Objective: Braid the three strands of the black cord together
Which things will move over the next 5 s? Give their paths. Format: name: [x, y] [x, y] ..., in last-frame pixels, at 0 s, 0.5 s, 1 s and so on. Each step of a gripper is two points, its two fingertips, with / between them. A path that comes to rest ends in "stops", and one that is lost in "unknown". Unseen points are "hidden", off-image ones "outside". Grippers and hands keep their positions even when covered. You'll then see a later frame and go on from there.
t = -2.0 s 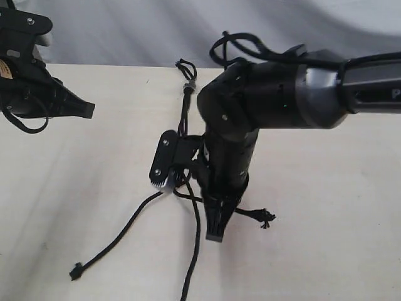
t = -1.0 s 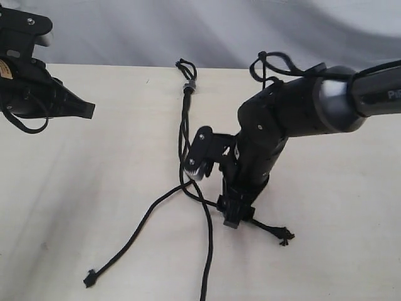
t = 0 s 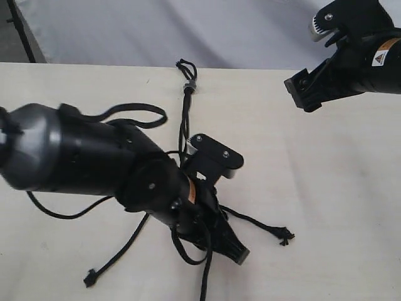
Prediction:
black three-strand cord: [187, 193] [179, 191] [171, 188] [169, 188] [176, 191] [172, 191] [172, 191] [172, 191] [171, 189] [168, 186] [170, 194]
robot's left gripper: [211, 226]/[226, 239] [210, 250]/[217, 256] [165, 212]/[166, 213] [136, 203]/[136, 204] [147, 216]/[148, 217] [134, 197]/[153, 220] [43, 100]/[75, 112] [25, 99]/[59, 108] stops
robot's right gripper: [291, 85]/[341, 54] [290, 85]/[341, 53] [290, 85]/[341, 53] [291, 85]/[341, 53] [290, 85]/[341, 53] [287, 80]/[341, 60] [196, 157]/[241, 119] [116, 271]/[155, 223] [138, 280]/[162, 252] [173, 223]/[174, 221] [187, 237]/[187, 236]

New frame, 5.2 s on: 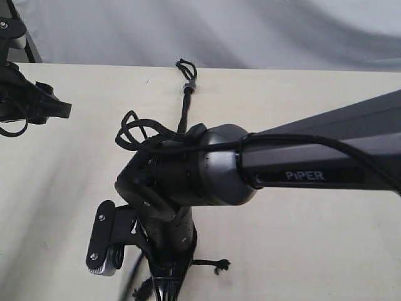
robot's left gripper: [26, 97]/[60, 106] [26, 98]/[60, 107] [26, 98]/[60, 107] [70, 84]/[72, 85] [25, 59]/[25, 60] outside outside outside outside outside outside
robot's right gripper: [175, 267]/[175, 265] [191, 244]/[191, 242] [194, 247]/[198, 222] [242, 63]/[249, 54] outside outside stops

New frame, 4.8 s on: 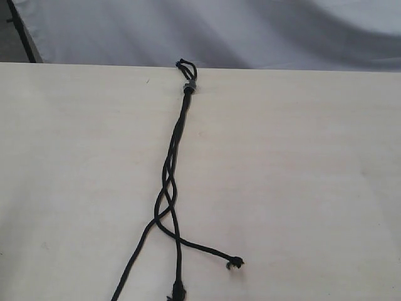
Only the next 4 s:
robot's right gripper: outside [400, 119]/[400, 119] [299, 244]/[299, 243] outside outside outside stops

